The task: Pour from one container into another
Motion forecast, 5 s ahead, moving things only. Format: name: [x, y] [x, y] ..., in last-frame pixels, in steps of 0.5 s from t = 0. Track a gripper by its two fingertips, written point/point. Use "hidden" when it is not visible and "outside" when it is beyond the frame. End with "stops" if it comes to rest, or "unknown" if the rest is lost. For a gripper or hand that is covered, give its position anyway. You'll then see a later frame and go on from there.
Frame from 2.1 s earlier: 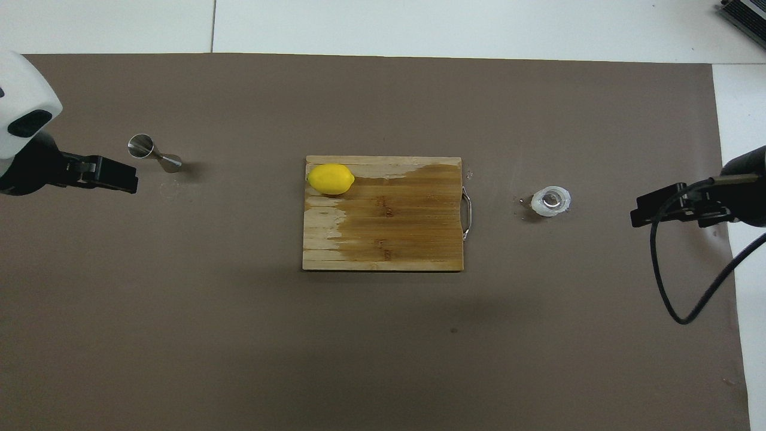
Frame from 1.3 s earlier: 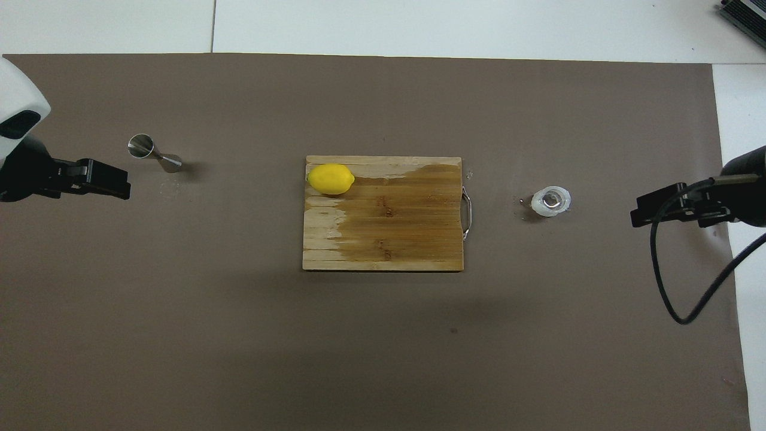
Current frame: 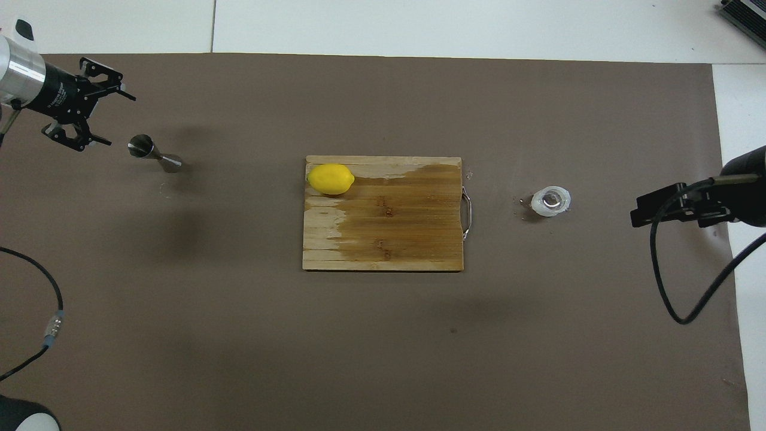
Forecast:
steel jigger: [153, 152] [153, 152] [153, 152] [153, 152] [153, 151] [151, 147] [168, 144] [258, 143] [321, 148] [351, 160] [386, 182]
robot's left gripper: [128, 93]/[109, 136] [113, 106]/[113, 150] [128, 137]/[133, 176] [144, 140]/[153, 179] [147, 137]/[158, 173] [155, 144]/[159, 155] [181, 128]/[184, 140] [261, 132]/[264, 146] [330, 148]/[333, 163] [356, 154]/[359, 169] [397, 186]/[400, 199]

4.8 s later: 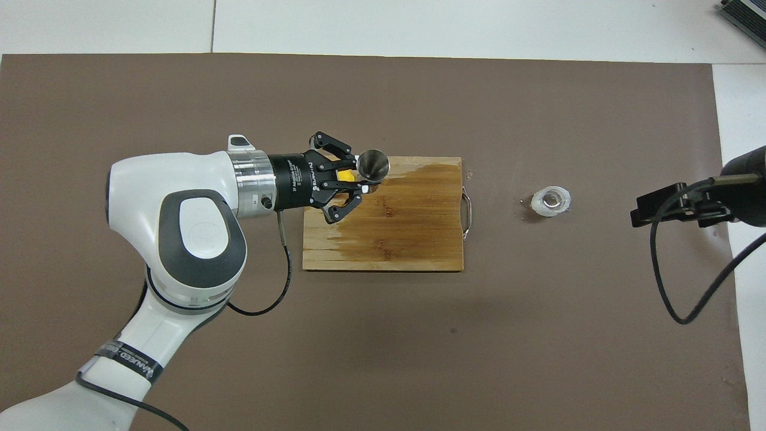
steel jigger: [372, 168] [409, 206] [411, 214] [406, 215] [390, 215] stops
robot's left gripper: [384, 173]/[387, 187] [414, 201]/[416, 213] [409, 206]/[412, 217] [400, 207]/[403, 219] [391, 203]/[396, 220] [376, 189]/[385, 231] [368, 188]/[367, 233] [344, 197]/[328, 239] [294, 211]/[259, 242] [236, 208]/[188, 227] [174, 215]/[116, 215]
robot's right gripper: [699, 219]/[636, 219] [699, 219]/[636, 219] [699, 219]/[636, 219] [699, 219]/[636, 219] [699, 219]/[636, 219] [699, 219]/[636, 219] [699, 219]/[636, 219] [720, 220]/[657, 216] [710, 198]/[660, 224] [688, 201]/[667, 248] [644, 200]/[642, 247]

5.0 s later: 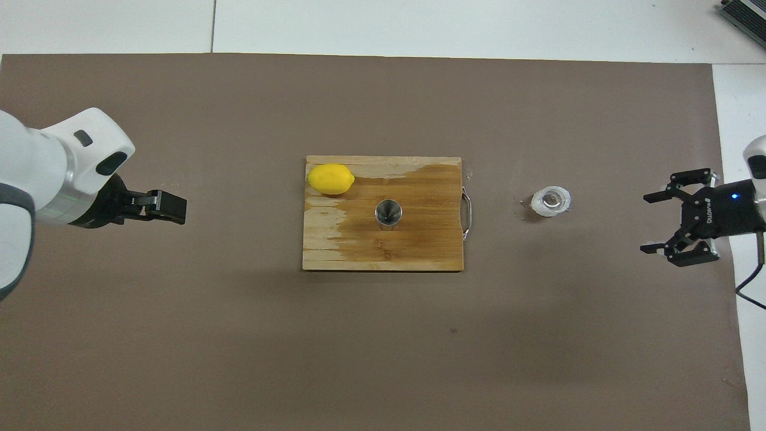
small clear glass: [551, 201] [551, 201] [551, 201] [551, 201] [551, 201] [545, 193] [525, 182] [451, 186] [428, 202] [418, 210] [411, 210]
robot's left gripper: [180, 216]/[123, 217] [109, 192]/[43, 189] [111, 194]/[46, 191] stops
robot's right gripper: [648, 201]/[645, 248] [598, 187]/[600, 232] [569, 187]/[572, 229] [555, 182]/[558, 224] [543, 186]/[547, 223] [536, 186]/[537, 208] [490, 165]/[488, 187] [438, 187]/[436, 211] [435, 193]/[436, 219] [426, 193]/[430, 219] [423, 186]/[427, 212]

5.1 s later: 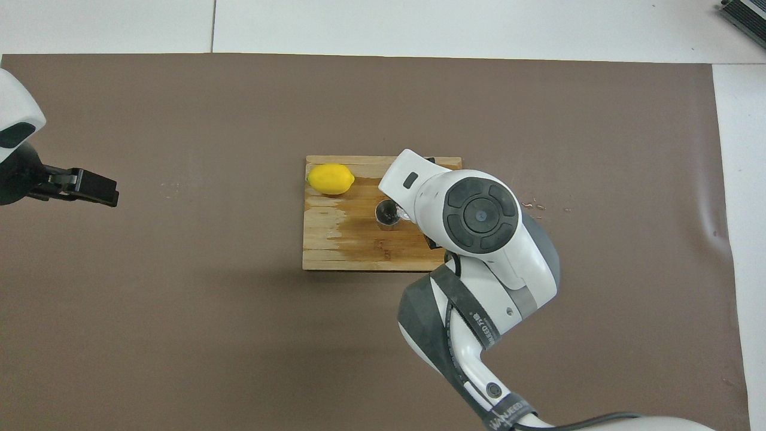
small clear glass: [409, 210] hidden hidden [399, 205] [421, 190] [468, 177] [532, 194] stops
robot's right gripper: [421, 187]/[425, 213] [418, 188]/[422, 213] [417, 188]/[421, 213] [413, 187]/[415, 213] [429, 169]/[429, 196] [497, 170]/[497, 195] [522, 185]/[524, 208] [527, 184]/[530, 218] [546, 174]/[549, 218] [578, 188]/[564, 225] [603, 212]/[568, 232]

